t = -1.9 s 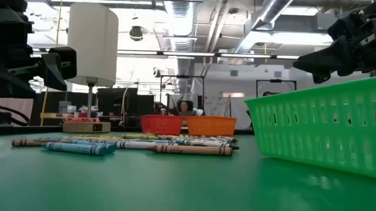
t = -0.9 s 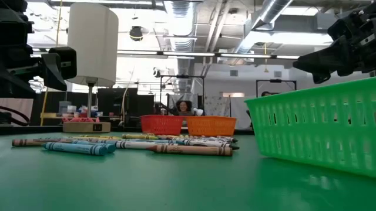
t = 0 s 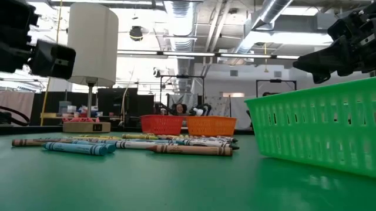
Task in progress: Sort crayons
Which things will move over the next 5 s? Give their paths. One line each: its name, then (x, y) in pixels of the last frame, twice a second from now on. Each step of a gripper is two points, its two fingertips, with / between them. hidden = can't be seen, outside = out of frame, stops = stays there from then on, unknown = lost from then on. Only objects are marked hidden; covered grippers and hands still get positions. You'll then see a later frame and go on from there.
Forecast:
black crayon: (227, 139) (227, 139) (227, 139) (227, 139) (227, 139) (227, 139) (227, 139) (227, 139) (226, 139) (227, 139) (233, 136)
robot's left gripper: (52, 62)/(17, 52) (80, 32)/(57, 21) (88, 50)/(69, 45) (99, 30)/(87, 13) (99, 18)/outside (104, 45)/(99, 29) (103, 45)/(98, 31) (103, 48)/(98, 34) stops
robot's right gripper: (296, 66)/(292, 70) (295, 55)/(291, 63) (289, 49)/(287, 56) (273, 9)/(272, 16) (219, 37)/(221, 41) (233, 102)/(238, 102) (220, 124)/(232, 123) (218, 131)/(231, 129) (220, 146)/(233, 143) (226, 146)/(231, 145) (227, 143)/(228, 143)

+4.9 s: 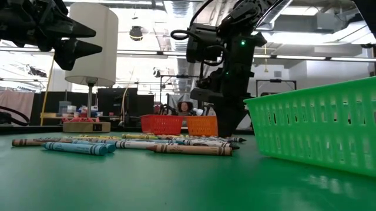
black crayon: (233, 139) (234, 121) hidden hidden hidden hidden hidden hidden hidden hidden hidden
robot's left gripper: (103, 49)/(98, 35) (103, 49)/(98, 35) (103, 50)/(98, 36) (102, 50)/(98, 36) (102, 51)/(98, 36) (102, 51)/(98, 36) (102, 51)/(98, 35) (102, 51)/(98, 35) (102, 51)/(98, 35) (103, 40)/(98, 22) (102, 38)/(95, 19)
robot's right gripper: (228, 145)/(229, 144) (235, 121)/(235, 121) (310, 81)/(310, 81) outside outside outside outside outside outside (275, 71)/(285, 72) (229, 107)/(239, 108)

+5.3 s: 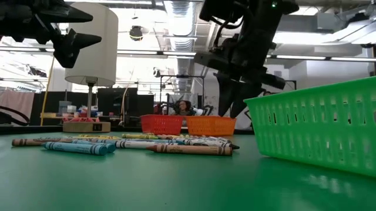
black crayon: (215, 140) (217, 140) (220, 140) (237, 139) (240, 141) (244, 141) (248, 142) (253, 143) (260, 142) hidden (374, 68)
black crayon: (208, 139) (208, 139) (208, 139) (211, 139) (216, 140) (218, 140) (220, 140) stops
robot's right gripper: (220, 116)/(229, 118) (216, 126)/(226, 129) (212, 143)/(222, 145) (219, 145)/(229, 147) (227, 146)/(236, 147) (236, 149)/(244, 150) (237, 147)/(249, 148) (261, 152)/(269, 150) (265, 151)/(267, 151) (271, 116)/(272, 116) outside

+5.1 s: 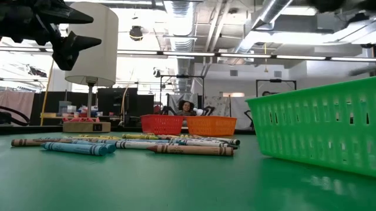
robot's left gripper: (102, 41)/(96, 22) (102, 43)/(97, 22) (102, 43)/(97, 22) (102, 44)/(97, 22) (102, 44)/(97, 22) (102, 44)/(97, 22) (102, 44)/(97, 22) (102, 44)/(97, 23) (102, 46)/(99, 25) (101, 56)/(99, 37) (100, 63)/(99, 45)
robot's right gripper: outside outside outside outside outside outside outside outside (251, 53)/(259, 58) (231, 97)/(237, 98) (220, 129)/(226, 130)

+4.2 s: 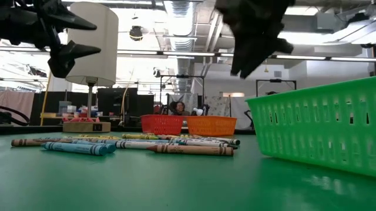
black crayon: (222, 141) (222, 141) (222, 141) (222, 141) (222, 141) (222, 141) (224, 141) (231, 140) (258, 126) (311, 92) (364, 57)
robot's left gripper: (102, 51)/(99, 32) (101, 59)/(99, 40) (100, 63)/(99, 45) (99, 63)/(99, 45) (99, 64)/(99, 45) (99, 64)/(99, 45) (99, 65)/(98, 47) stops
robot's right gripper: (234, 74)/(240, 78) (228, 111)/(233, 112) (219, 130)/(225, 131) (218, 133)/(223, 133) (217, 133)/(222, 133) (215, 140)/(220, 140) (227, 147)/(232, 146) (233, 148)/(234, 148) (239, 125)/(239, 125) (295, 90)/(295, 90) outside

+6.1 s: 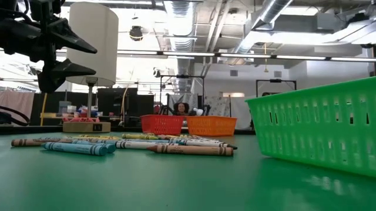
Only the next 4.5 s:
robot's right gripper: outside outside outside outside outside outside (230, 49)/(236, 52) (215, 97)/(221, 98) (202, 115)/(208, 117) (202, 116)/(208, 117)

